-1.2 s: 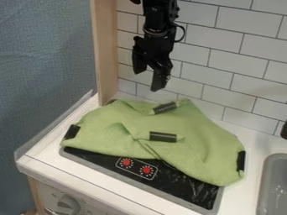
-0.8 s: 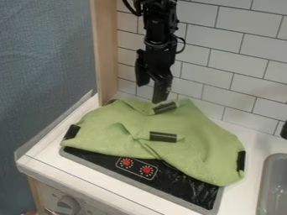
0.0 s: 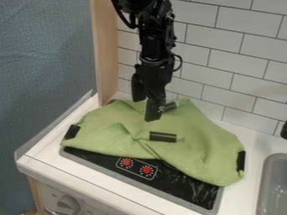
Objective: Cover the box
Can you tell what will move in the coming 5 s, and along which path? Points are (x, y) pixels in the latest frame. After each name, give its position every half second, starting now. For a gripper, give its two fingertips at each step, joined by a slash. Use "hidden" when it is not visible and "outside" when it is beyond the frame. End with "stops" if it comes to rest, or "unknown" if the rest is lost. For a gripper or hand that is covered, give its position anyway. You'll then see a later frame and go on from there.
green cloth with black tape: (161, 138) (161, 138) (161, 138) (161, 138) (161, 139) (161, 139) (159, 138) (154, 141) (143, 150) stops
black robot gripper: (138, 101)/(152, 120) (146, 115)/(158, 136) (154, 124)/(165, 141) (156, 128)/(164, 140) (157, 132)/(164, 139) (157, 132)/(162, 135) (147, 132)/(152, 136) (133, 158)/(138, 162) (128, 194)/(132, 198) (128, 192)/(133, 199) (126, 177)/(132, 208)

